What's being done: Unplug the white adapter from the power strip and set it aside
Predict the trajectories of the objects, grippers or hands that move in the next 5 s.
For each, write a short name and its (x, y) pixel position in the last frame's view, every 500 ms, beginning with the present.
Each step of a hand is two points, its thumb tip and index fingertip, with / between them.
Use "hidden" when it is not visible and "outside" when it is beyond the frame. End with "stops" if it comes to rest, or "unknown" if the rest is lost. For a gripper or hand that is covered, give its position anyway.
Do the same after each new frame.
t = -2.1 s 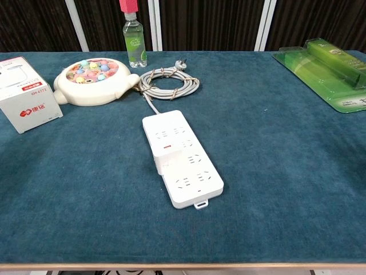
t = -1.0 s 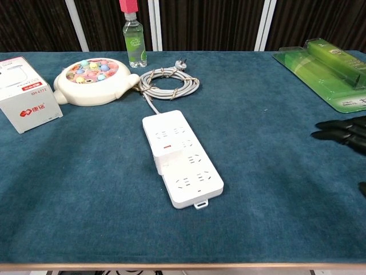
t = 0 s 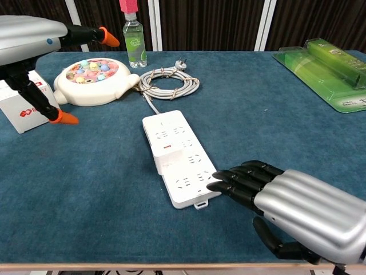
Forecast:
left robot hand: (78, 121)/(119, 45) (104, 133)/(147, 62) (116, 141)/(159, 74) (129, 149)/(169, 92) (143, 159)/(179, 119) (146, 173)/(184, 139) (150, 178)/(185, 148) (158, 178)/(186, 153) (163, 180)/(186, 158) stops
right robot hand: (256, 219)/(206, 186) (236, 232)/(189, 201) (224, 233)/(178, 201) (221, 235)/(176, 204) (221, 236)/(176, 204) (222, 236)/(177, 204) (222, 236)/(177, 205) stops

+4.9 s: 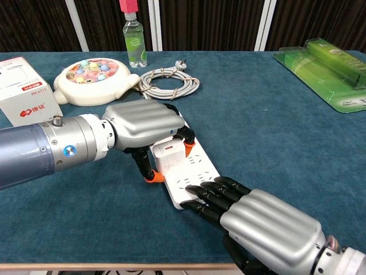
white power adapter: (170, 157) (172, 155) (177, 154) (176, 154) (176, 155) (174, 155) (158, 155) (152, 122) (128, 109) (109, 118) (107, 125)
left robot hand: (164, 180)/(186, 156) (165, 178)/(189, 154) (168, 175)/(194, 146) (169, 175)/(194, 146) (173, 174)/(194, 147) (173, 172)/(192, 147) (159, 172)/(176, 150) (156, 139)/(170, 116) (131, 124)/(144, 102) (99, 129)/(114, 101) (64, 129)/(87, 84)
right robot hand: (225, 236)/(180, 204) (225, 235)/(179, 203) (223, 237)/(178, 203) (222, 238)/(178, 204) (220, 239)/(176, 206) (218, 241)/(174, 207) (217, 245)/(173, 210) (218, 230)/(174, 196) (234, 176)/(191, 142) (280, 126)/(242, 83) (336, 122)/(311, 61)

